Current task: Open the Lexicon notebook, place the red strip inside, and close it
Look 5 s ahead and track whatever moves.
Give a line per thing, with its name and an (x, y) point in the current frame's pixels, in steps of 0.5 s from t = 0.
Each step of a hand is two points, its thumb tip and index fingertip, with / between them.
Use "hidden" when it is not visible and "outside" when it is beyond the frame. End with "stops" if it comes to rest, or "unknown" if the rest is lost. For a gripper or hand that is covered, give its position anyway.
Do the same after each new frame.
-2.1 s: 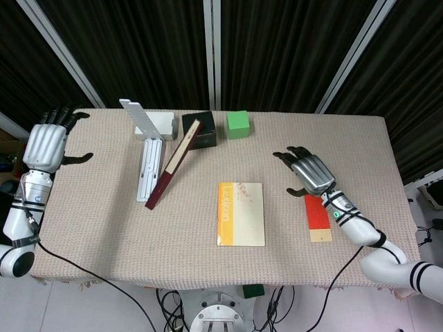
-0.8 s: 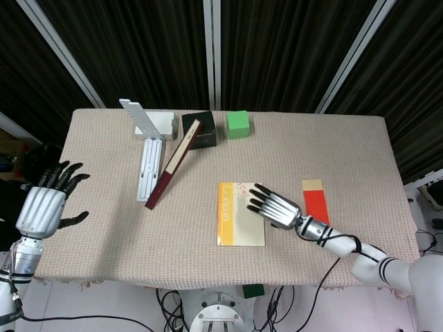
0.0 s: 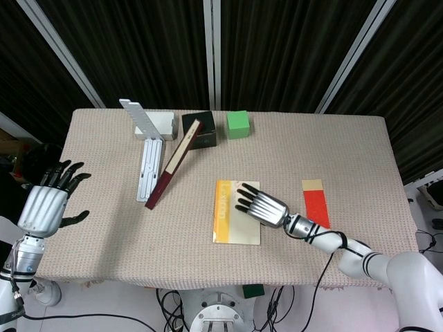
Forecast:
yellow and cream Lexicon notebook: (237, 212) (227, 208) (221, 205) (223, 206) (234, 210) (250, 209) (239, 207) (230, 206) stops
right robot hand: (258, 221)/(235, 207) (247, 218)/(231, 206) (238, 217)/(226, 207) (236, 216)/(224, 208) (246, 216)/(237, 212) (246, 216)/(239, 216) (212, 215)/(199, 216) (213, 212)/(192, 208) (258, 206)/(236, 193) (304, 218)/(293, 208) (318, 220)/(308, 212)

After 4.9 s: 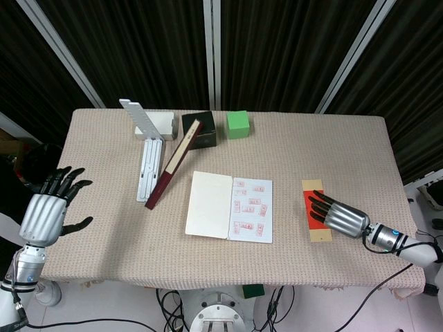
red strip with tan ends: (317, 210) (317, 210) (318, 210) (299, 202) (264, 205) (248, 207) (244, 208) (244, 208) (244, 208) (239, 210) (239, 210)
right robot hand: (319, 221)/(310, 213) (311, 217)/(300, 210) (311, 216)/(303, 211) (293, 208)/(286, 203) (260, 211)/(251, 205) (243, 215)/(232, 207) (246, 219)/(230, 204) (263, 212)/(242, 193) (261, 210)/(242, 190) (255, 213)/(234, 194) (253, 212)/(232, 194)

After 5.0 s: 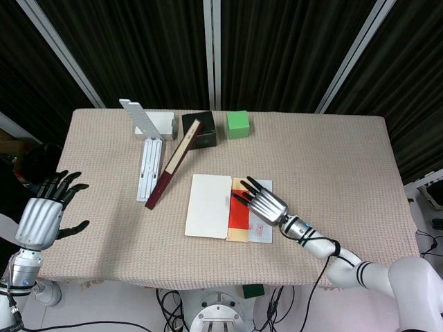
yellow and cream Lexicon notebook: (229, 207) (229, 207) (229, 207) (228, 207) (228, 207) (229, 207) (229, 206) (230, 205) (233, 201) (244, 204) (251, 208)
right robot hand: (253, 212)/(232, 194) (254, 232)/(225, 207) (241, 244)/(211, 218) (236, 242)/(205, 216) (237, 240)/(206, 214) (224, 239)/(196, 213) (203, 235)/(177, 215) (202, 232)/(178, 213) (208, 224)/(181, 207) (225, 230)/(196, 212) (250, 236)/(222, 217)

